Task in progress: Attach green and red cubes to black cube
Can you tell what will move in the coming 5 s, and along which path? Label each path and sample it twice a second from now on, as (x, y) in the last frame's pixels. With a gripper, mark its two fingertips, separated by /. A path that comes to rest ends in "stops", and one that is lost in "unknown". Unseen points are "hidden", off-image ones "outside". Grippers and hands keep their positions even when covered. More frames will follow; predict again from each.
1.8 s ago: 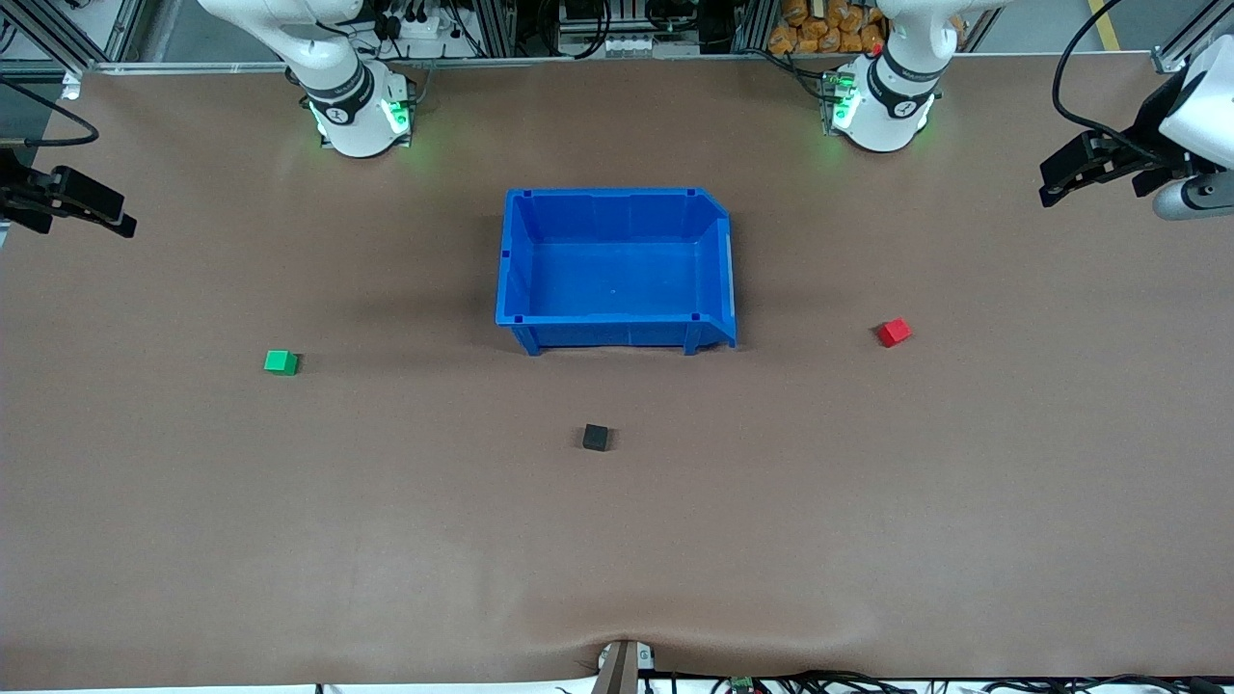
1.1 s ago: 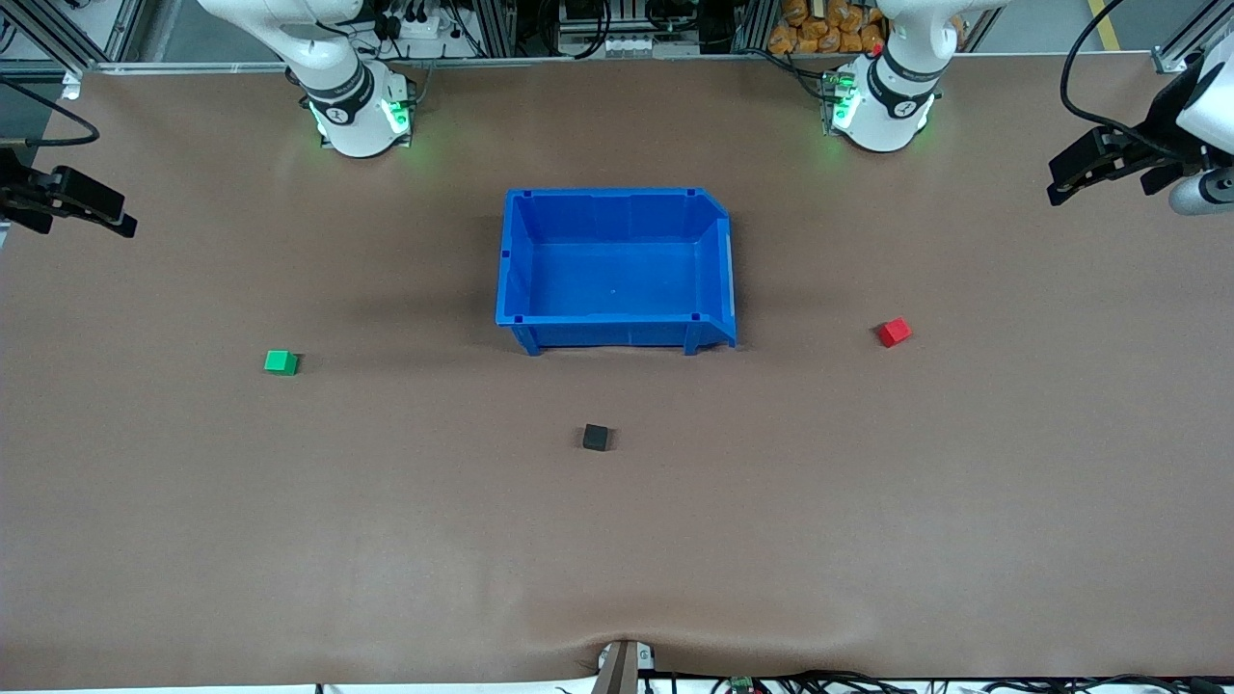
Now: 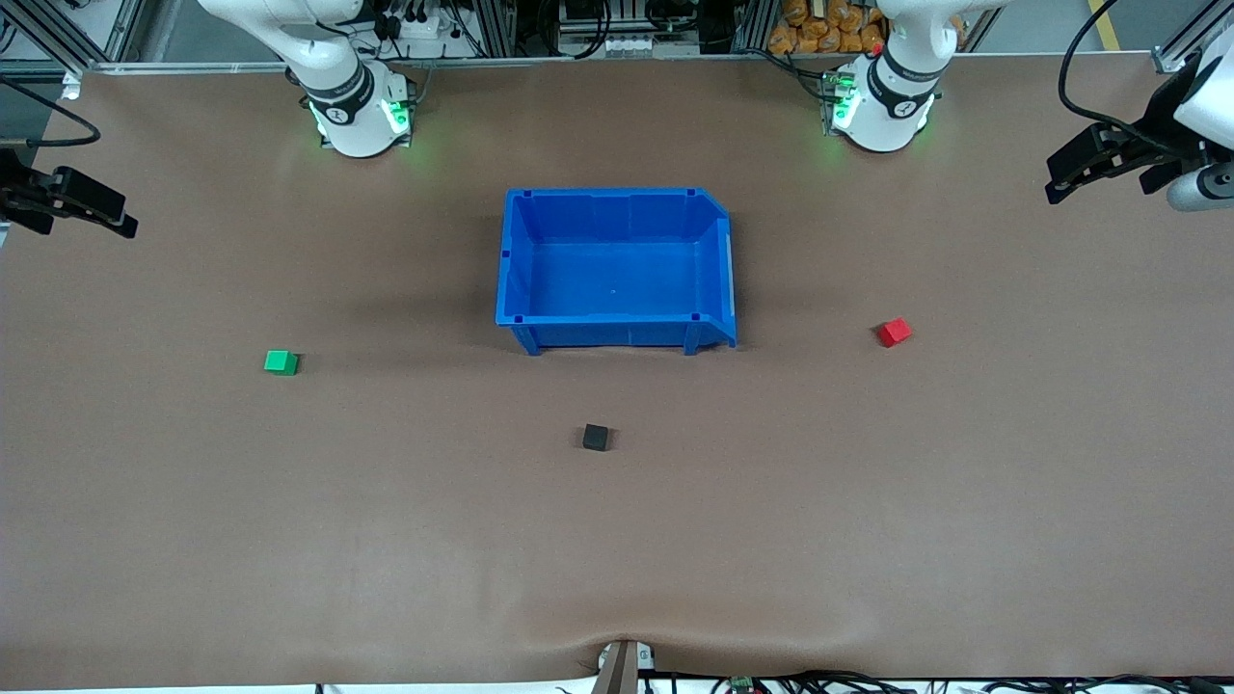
robot's left gripper: (1056, 202)/(1144, 190) (1059, 203)/(1147, 191) (1064, 202)/(1153, 190) (1063, 202)/(1152, 190) (1049, 215)/(1134, 203) (1007, 254)/(1083, 245) (966, 295)/(1031, 287) (929, 333)/(982, 319) (898, 357)/(939, 334) (886, 351)/(925, 326) (886, 352)/(921, 325)
robot's right gripper: (56, 228)/(133, 231) (60, 228)/(137, 231) (66, 227)/(143, 230) (78, 228)/(156, 228) (88, 236)/(165, 235) (86, 252)/(164, 251) (92, 255)/(170, 253) (106, 261)/(184, 256) (106, 276)/(181, 275) (157, 329)/(220, 332) (226, 355)/(278, 359)

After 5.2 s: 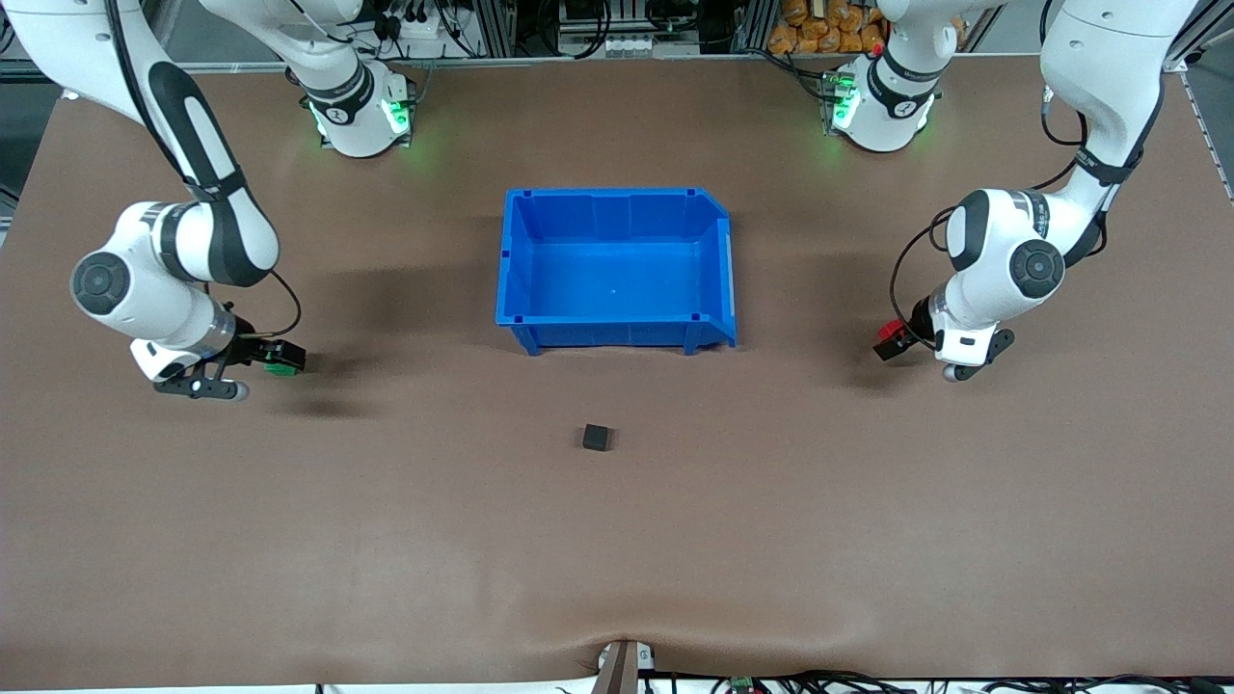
green cube: (281, 362) (281, 362) (281, 362) (281, 363) (277, 365) (277, 376) (287, 405) (298, 434) hidden hidden hidden
red cube: (893, 332) (893, 332) (893, 332) (891, 334) (892, 340) (894, 360) (862, 390) (830, 419) (778, 431) (708, 430) (657, 430)
robot's left gripper: (884, 352)/(918, 325) (884, 350)/(912, 327) (885, 349)/(908, 331) (888, 352)/(907, 336) (890, 353)/(905, 340) (899, 377)/(912, 363) (871, 414)/(880, 395) (839, 442)/(846, 420) (784, 451)/(787, 428) (709, 447)/(711, 424) (665, 444)/(668, 422)
robot's right gripper: (249, 360)/(298, 364) (251, 360)/(300, 361) (250, 358)/(298, 359) (254, 355)/(300, 356) (270, 358)/(290, 358) (265, 372)/(285, 368) (249, 404)/(268, 389) (264, 450)/(275, 428) (338, 467)/(344, 443) (417, 461)/(422, 437) (456, 449)/(462, 427)

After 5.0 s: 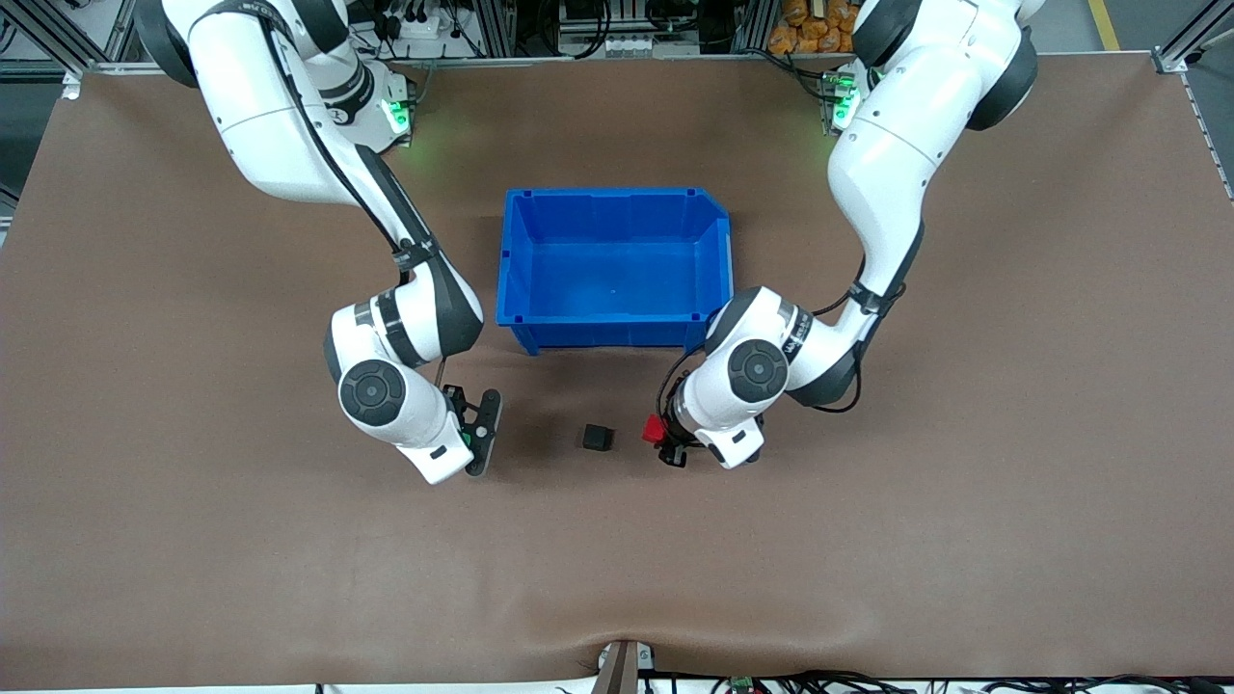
red cube: (656, 430) (638, 428) (629, 430) (627, 437) (625, 439) stops
robot's left gripper: (664, 444)/(667, 422) (647, 442)/(650, 420) (638, 445)/(640, 424) (637, 449)/(636, 427) (635, 453)/(633, 432) stops
robot's right gripper: (456, 449)/(461, 427) (465, 452)/(472, 430) (476, 450)/(483, 429) (478, 451)/(485, 430) (480, 452)/(487, 430) (482, 453)/(489, 431) (484, 454)/(491, 432) (526, 448)/(533, 426) (550, 456)/(557, 435) (565, 451)/(571, 430) (563, 458)/(575, 419)

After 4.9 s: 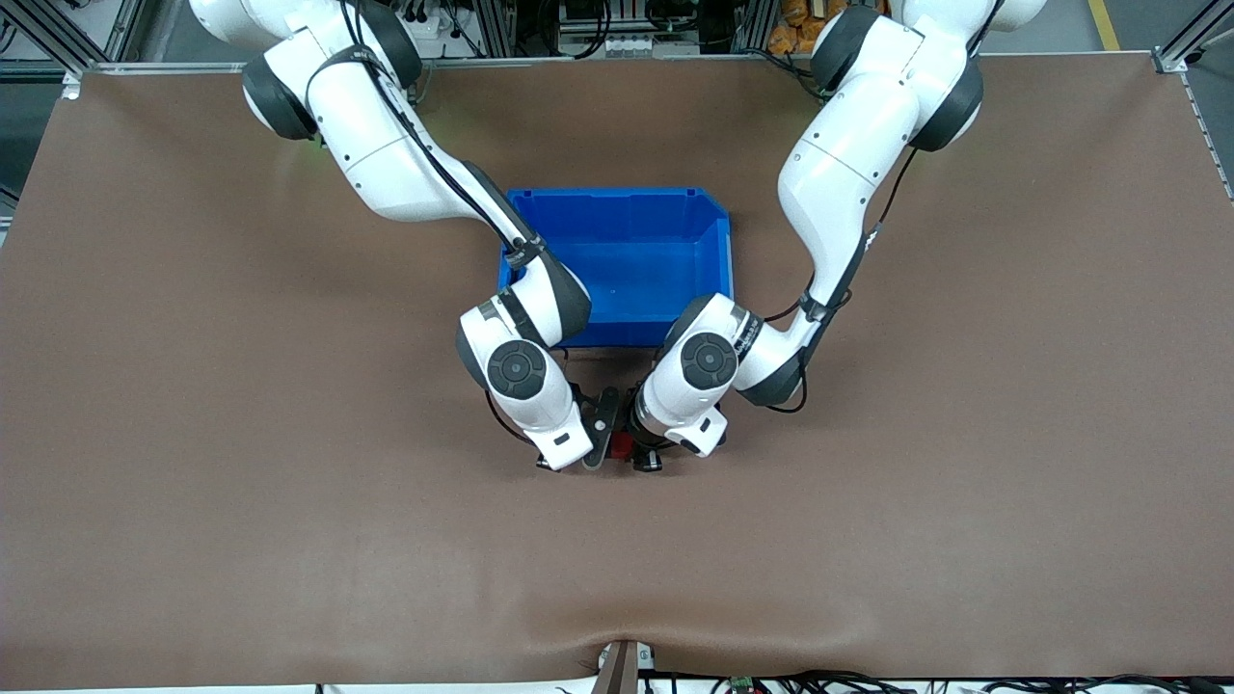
robot's left gripper: (632, 456)/(627, 433) (644, 469)/(633, 420) (654, 463)/(643, 412) (679, 458)/(673, 401) (725, 416)/(748, 356) (840, 376)/(886, 323) (962, 327)/(1029, 294) (1081, 287)/(1161, 271) (1086, 234)/(1169, 223) (1040, 189)/(1121, 182) (1029, 188)/(1110, 182)
robot's right gripper: (564, 457)/(574, 421) (561, 465)/(576, 416) (492, 488)/(517, 437) (365, 482)/(409, 431) (210, 440)/(274, 406) (68, 364)/(145, 346) (53, 300)/(130, 298) (77, 271)/(158, 267) (69, 253)/(149, 255) (57, 234)/(137, 236) (46, 232)/(126, 233)

